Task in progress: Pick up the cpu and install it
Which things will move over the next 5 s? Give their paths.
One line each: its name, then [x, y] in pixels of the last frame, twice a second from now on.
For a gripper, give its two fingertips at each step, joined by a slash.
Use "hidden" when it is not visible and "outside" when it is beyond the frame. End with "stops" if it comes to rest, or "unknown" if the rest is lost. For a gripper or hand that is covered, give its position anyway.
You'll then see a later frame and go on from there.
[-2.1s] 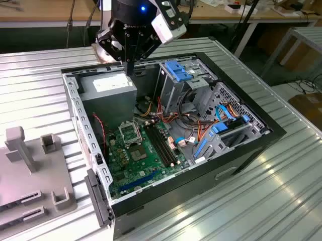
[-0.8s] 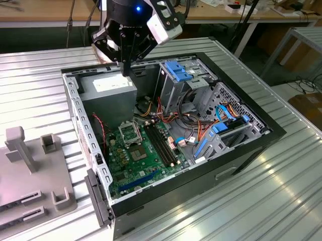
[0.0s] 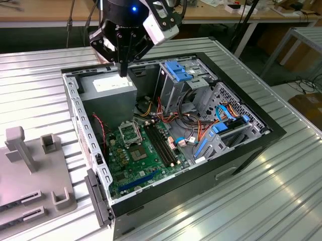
gripper: [123, 74]/[121, 75] [120, 75]/[119, 75] [118, 75]/[117, 76] [116, 76]/[115, 76] [115, 76]/[113, 76] [113, 76]/[112, 77] [111, 77]/[109, 77] [108, 78]/[106, 78] [105, 78]/[103, 78] [103, 79]/[101, 79] [100, 80]/[99, 80]

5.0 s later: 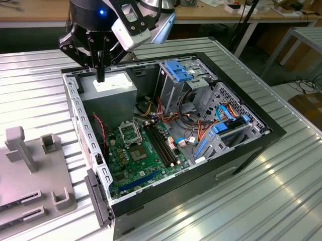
gripper: [100, 80]/[99, 80] [98, 80]/[97, 80] [96, 81]/[95, 81] [94, 81]/[92, 81] [92, 82]/[90, 82] [90, 82]/[88, 83] [88, 83]/[87, 83] [86, 83]/[85, 84] [84, 84]/[83, 84] [82, 85]/[81, 85] [80, 85]/[78, 85]

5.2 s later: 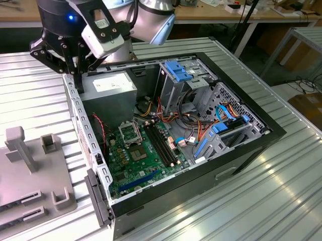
gripper: [79, 85]/[77, 86] [76, 86]/[74, 86] [73, 87]/[72, 87] [71, 87]/[69, 88] [68, 88]/[67, 88] [66, 89]/[64, 89] [63, 90]/[61, 90] [60, 90]/[58, 90] [57, 91]/[56, 91] [55, 91]/[53, 92] [53, 92]/[51, 92]

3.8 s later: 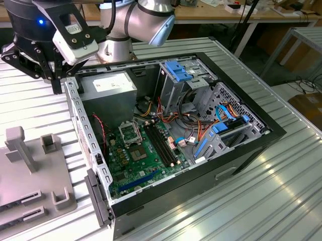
gripper: [58, 91]/[57, 91] [56, 91]/[54, 91] [53, 92]/[52, 92] [51, 92]/[49, 93] [48, 93]/[46, 93] [45, 94]/[43, 94] [42, 95]/[40, 95] [39, 95]/[38, 96] [37, 96]/[35, 96] [33, 97]/[31, 97] [30, 98]/[28, 98]

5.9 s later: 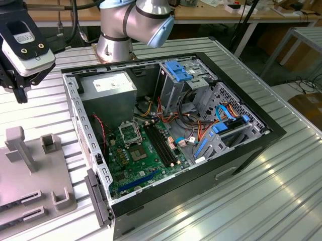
gripper: [24, 99]/[22, 99] [19, 102]/[17, 103] [11, 107]/[9, 107] [3, 110]/[1, 110] outside outside outside stops

